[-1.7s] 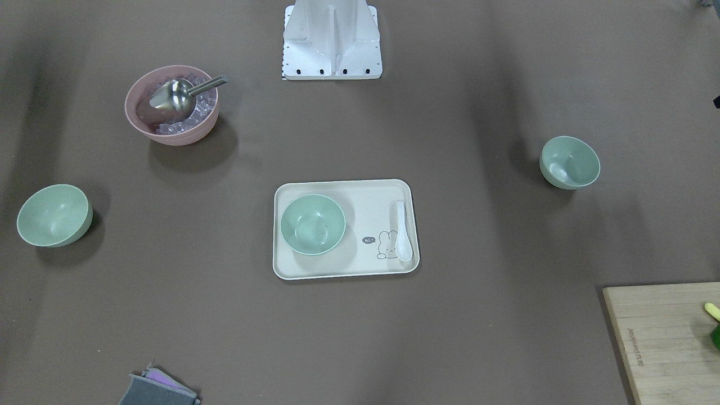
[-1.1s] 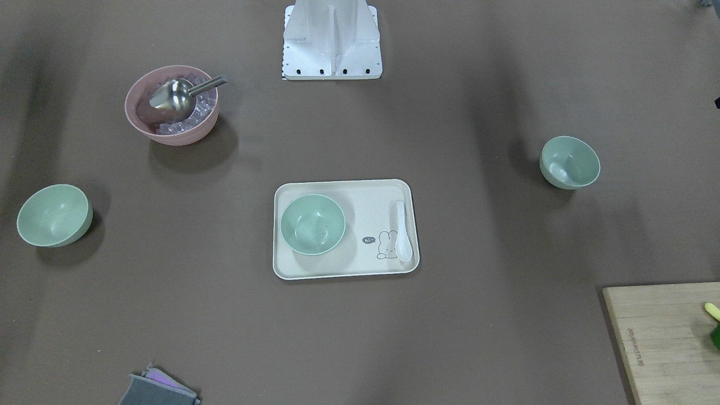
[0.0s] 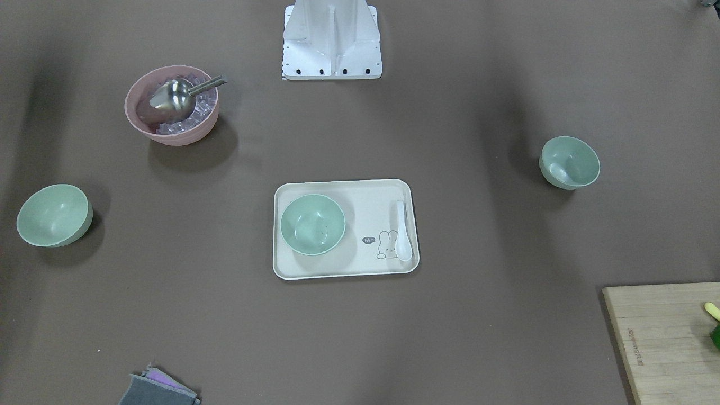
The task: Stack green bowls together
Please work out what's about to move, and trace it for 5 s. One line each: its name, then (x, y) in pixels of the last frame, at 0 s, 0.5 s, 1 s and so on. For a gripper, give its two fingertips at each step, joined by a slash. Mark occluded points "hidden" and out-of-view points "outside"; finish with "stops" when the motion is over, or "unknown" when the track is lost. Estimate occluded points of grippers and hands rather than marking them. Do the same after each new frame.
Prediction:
green bowl: (569, 163) (569, 163) (569, 163) (569, 163) (569, 163) (567, 162) (561, 161) (556, 159) (501, 161) (428, 165) (374, 175)
robot's left gripper: outside (718, 159)/(679, 147) (646, 165)/(610, 157) (620, 168)/(589, 161) (607, 168)/(591, 164) (599, 167)/(591, 165) (596, 167)/(594, 166) (588, 165)/(586, 164) (553, 171)/(551, 171) (463, 173)/(462, 173) (394, 172)/(392, 172)

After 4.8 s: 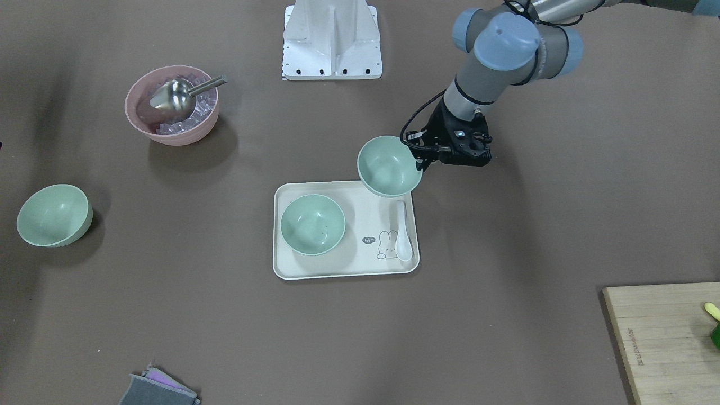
green bowl: (389, 166) (358, 185) (326, 203) (309, 214) (309, 218) (309, 221) stops
robot's left gripper: (421, 168)/(420, 168) (368, 184)/(366, 184) (345, 202)/(343, 202) (344, 207)/(342, 207) (343, 212)/(341, 212) (345, 214)/(343, 214) (347, 217)/(345, 217) (347, 217)/(345, 217) (354, 214)/(336, 215) (405, 188)/(363, 187) (553, 155)/(505, 150)

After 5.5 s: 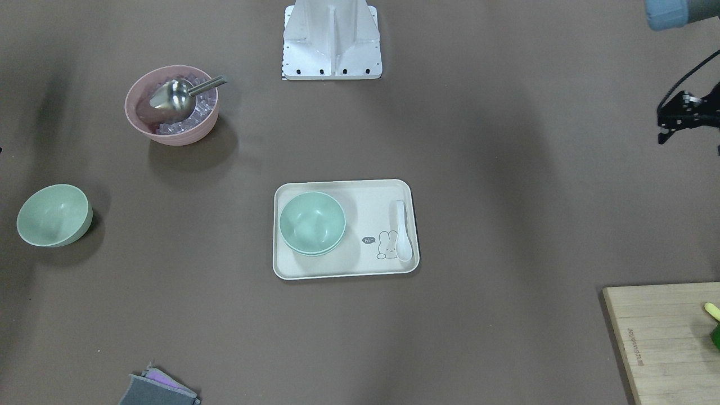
green bowl: (54, 216) (54, 216) (54, 216) (54, 216) (54, 216) (58, 213) (61, 210) (77, 203) (102, 194) (191, 194) (272, 197)
robot's left gripper: (718, 152)/(663, 140) outside/(710, 130) outside/(718, 126) outside/(719, 126) outside/(719, 127) outside/(719, 127) outside/(719, 127) outside/(719, 127) outside outside outside
robot's right gripper: outside (8, 207)/outside (36, 217)/(3, 218) (38, 210)/(13, 212) (31, 210)/(20, 211) (30, 210)/(21, 211) (30, 210)/(25, 211) (39, 210)/(37, 211) (63, 195)/(61, 195) (159, 186)/(157, 186) (247, 195)/(245, 194)

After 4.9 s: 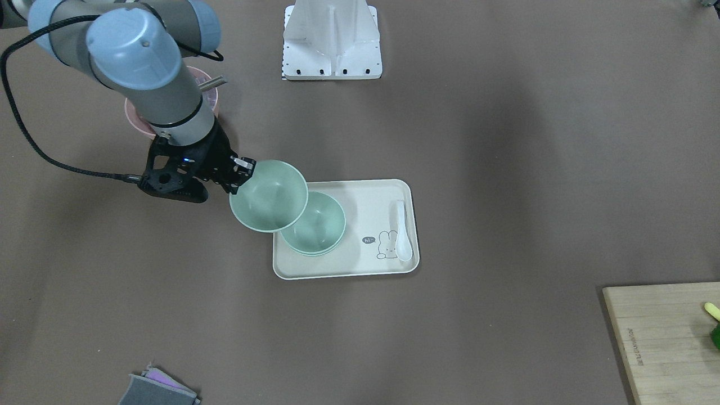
green bowl: (269, 196) (285, 203) (300, 210) (313, 216) (311, 217) (310, 217) (310, 218) (311, 218) (312, 218) stops
robot's right gripper: (235, 191)/(233, 191) (272, 211)/(270, 211) (281, 210)/(279, 210) (282, 209)/(280, 209) (280, 210)/(278, 210) (279, 211)/(277, 210) (280, 211)/(278, 210) (280, 212)/(278, 212) (280, 212)/(279, 212) (282, 212)/(281, 212) (292, 216)/(278, 214)

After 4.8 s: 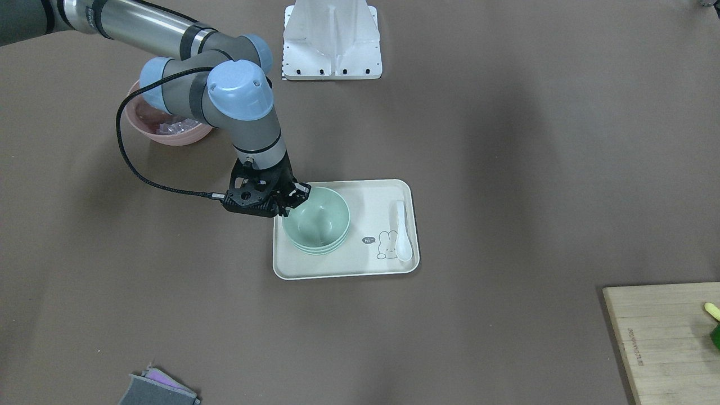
robot's right gripper: (286, 214)/(283, 213) (298, 217)/(267, 214) (268, 230)/(224, 228) (158, 237)/(108, 241) outside outside outside outside outside outside outside

